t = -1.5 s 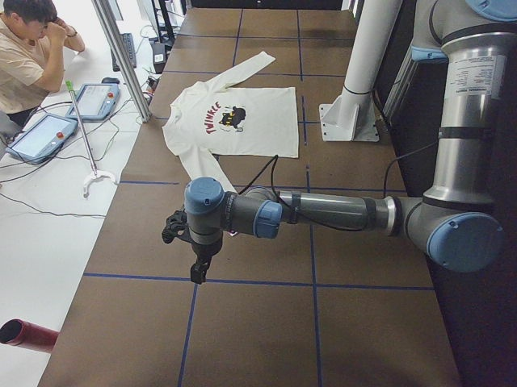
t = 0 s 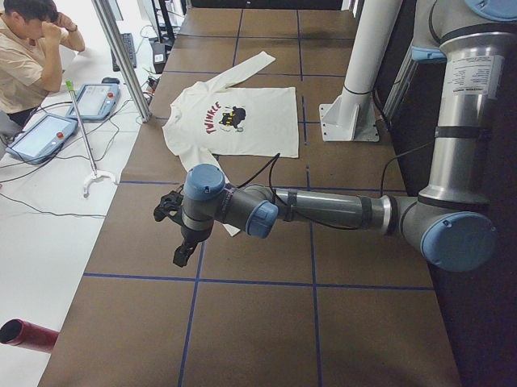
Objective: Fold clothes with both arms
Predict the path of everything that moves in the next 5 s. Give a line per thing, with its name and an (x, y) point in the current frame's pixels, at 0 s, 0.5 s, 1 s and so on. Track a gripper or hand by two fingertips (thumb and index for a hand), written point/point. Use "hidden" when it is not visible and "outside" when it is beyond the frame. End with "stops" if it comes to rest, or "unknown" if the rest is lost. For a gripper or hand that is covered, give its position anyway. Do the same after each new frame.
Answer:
hand on the left: (42, 30)/(43, 23) (45, 31)/(46, 24) (47, 32)/(49, 25) (48, 32)/(51, 26) (48, 32)/(51, 26) (48, 32)/(52, 26) (43, 32)/(45, 25) (37, 31)/(39, 24) (33, 30)/(35, 23) stops
hand on the right: (55, 22)/(54, 15) (57, 24)/(55, 17) (58, 26)/(56, 19) (59, 27)/(57, 21) (59, 28)/(57, 22) (60, 28)/(57, 23) (56, 27)/(53, 21) (52, 26)/(48, 20) (50, 24)/(45, 19) stops
robot's right gripper: (247, 9)/(246, 4) (244, 19)/(243, 14) (248, 40)/(249, 36) (256, 48)/(257, 45) (261, 53)/(261, 50) (262, 54)/(263, 51) (262, 54)/(262, 53) (260, 52)/(260, 52) (248, 45)/(249, 45) (228, 33)/(228, 33) (209, 47)/(209, 47)

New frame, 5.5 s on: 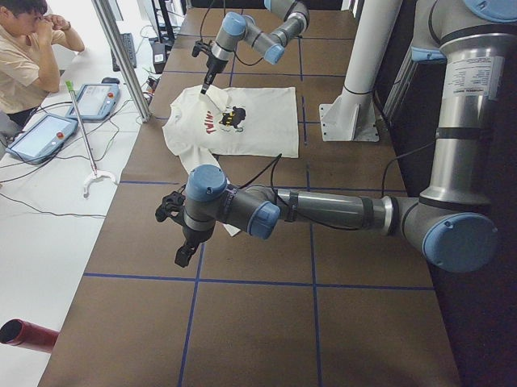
robot's left gripper: (185, 263)/(202, 239) (186, 264)/(203, 240) (183, 261)/(201, 238) (163, 228)/(186, 211) (186, 201)/(208, 186) (214, 210)/(233, 196) (234, 219)/(252, 207) (242, 221)/(258, 210) (243, 221)/(257, 213) (244, 222)/(257, 215) (249, 219)/(252, 218)
robot's right gripper: (202, 93)/(202, 93) (204, 108)/(204, 108) (197, 109)/(204, 101) (189, 86)/(198, 77) (194, 58)/(199, 49) (208, 37)/(209, 29) (218, 31)/(219, 23) (222, 29)/(222, 22) stops

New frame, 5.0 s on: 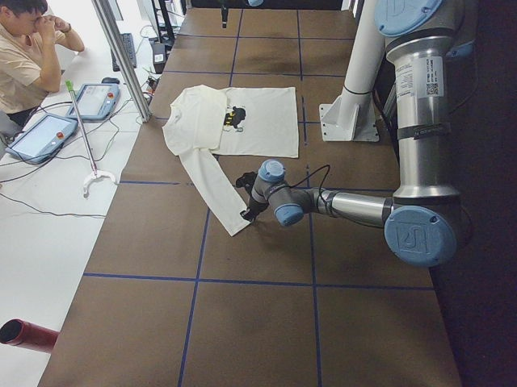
cream long-sleeve shirt: (225, 135) (225, 132) (225, 130) (226, 128) (227, 125) (229, 122) stops
hand on the right: (52, 23)/(46, 18) (52, 24)/(47, 19) (53, 25)/(48, 19) (53, 26)/(49, 20) (53, 27)/(49, 21) (53, 28)/(50, 22) (52, 27)/(50, 21) (46, 19)/(43, 11) (44, 14)/(40, 5) stops
robot's left gripper: (249, 219)/(252, 218) (240, 202)/(240, 202) (208, 161)/(208, 160) (195, 105)/(195, 105) (203, 72)/(203, 71) (220, 75)/(220, 75) (222, 76)/(222, 75) (228, 72)/(229, 67) (214, 77)/(222, 65) (185, 100)/(200, 91) (164, 130)/(184, 122)
robot's right gripper: (225, 29)/(224, 22) (227, 29)/(226, 21) (228, 29)/(228, 21) (229, 29)/(229, 21) (229, 29)/(229, 21) (229, 28)/(229, 21) (228, 28)/(229, 21) (228, 28)/(228, 21) (226, 36)/(225, 29) (222, 55)/(223, 48) (218, 77)/(220, 66)

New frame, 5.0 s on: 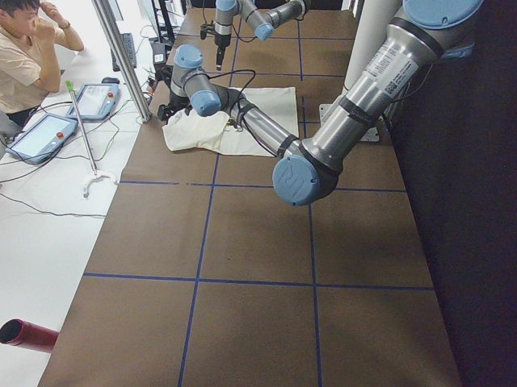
hand on the right: (44, 13)/(40, 5) (42, 16)/(37, 8) (39, 19)/(34, 12) (40, 20)/(35, 14) (41, 20)/(35, 14) (39, 18)/(34, 12) (41, 19)/(35, 13) (44, 21)/(39, 16) (47, 23)/(42, 18) (41, 12)/(36, 5) (40, 11)/(35, 4)
robot's left gripper: (164, 130)/(184, 121) (162, 146)/(182, 135) (164, 151)/(184, 140) (164, 152)/(184, 140) (165, 151)/(184, 139) (165, 151)/(184, 139) (165, 151)/(184, 139) (165, 151)/(184, 139) (166, 152)/(185, 140) (166, 151)/(185, 139) (169, 149)/(188, 137)
robot's right gripper: (218, 77)/(220, 66) (219, 99)/(221, 86) (224, 107)/(226, 94) (225, 106)/(226, 96) (234, 107)/(232, 96) (236, 106)/(234, 96) (238, 105)/(235, 96) (239, 106)/(236, 97) (239, 104)/(237, 99) (238, 97)/(237, 97) (237, 87)/(237, 87)

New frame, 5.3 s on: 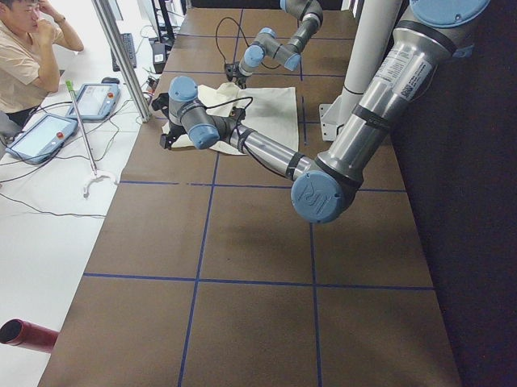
hand on the left: (34, 27)/(37, 21) (34, 27)/(37, 21) (34, 27)/(37, 21) (34, 27)/(37, 21) (34, 27)/(37, 21) (33, 27)/(37, 21) (34, 27)/(37, 21) (35, 27)/(38, 21) (31, 25)/(35, 19) (27, 22)/(31, 16) (26, 20)/(30, 14)
hand on the right: (40, 11)/(36, 4) (40, 11)/(36, 4) (40, 11)/(36, 4) (40, 11)/(36, 4) (40, 11)/(36, 4) (40, 10)/(35, 3) (42, 13)/(38, 6) (47, 19)/(44, 14) stops
robot's left gripper: (169, 148)/(188, 136) (169, 148)/(188, 136) (177, 148)/(194, 134) (216, 147)/(228, 131) (260, 146)/(266, 129) (290, 151)/(290, 139) (294, 155)/(293, 146) (294, 158)/(293, 149) (294, 158)/(294, 150) stops
robot's right gripper: (236, 84)/(236, 84) (234, 85)/(232, 78) (232, 86)/(231, 73) (250, 77)/(251, 67) (275, 74)/(279, 68) (284, 74)/(288, 69) stops

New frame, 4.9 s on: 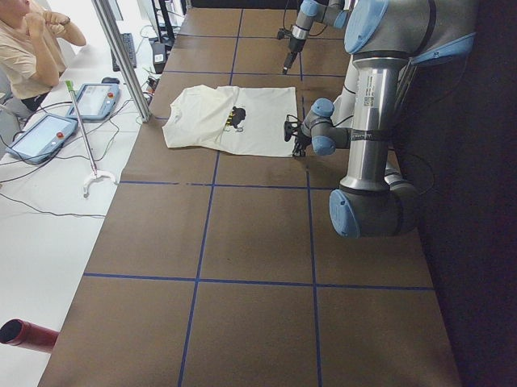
cream long-sleeve shirt: (231, 120) (231, 120) (231, 120) (231, 120) (231, 120) (234, 118) (239, 114) (244, 110) (245, 112) (244, 115) (244, 119)
hand on the left: (23, 20)/(27, 15) (32, 20)/(36, 14) (42, 21)/(44, 13) (48, 21)/(51, 13) stops
hand on the right: (46, 21)/(41, 15) (52, 18)/(46, 12) (57, 16)/(52, 10) stops
robot's left gripper: (294, 155)/(294, 153) (295, 153)/(295, 152) (295, 152)/(295, 152) (294, 149)/(294, 149) (291, 148)/(291, 148) (290, 148)/(290, 147) (292, 139)/(292, 139) (311, 107)/(311, 107) (300, 99)/(300, 98) (252, 103)/(252, 103) (223, 114)/(223, 114)
robot's right gripper: (284, 75)/(288, 70) (284, 75)/(288, 70) (284, 76)/(288, 71) (287, 84)/(291, 80) (291, 90)/(294, 86) (293, 89)/(293, 89) (293, 82)/(294, 82) (306, 53)/(306, 53) (300, 45)/(300, 45) (269, 50)/(269, 50) (249, 59)/(249, 58)

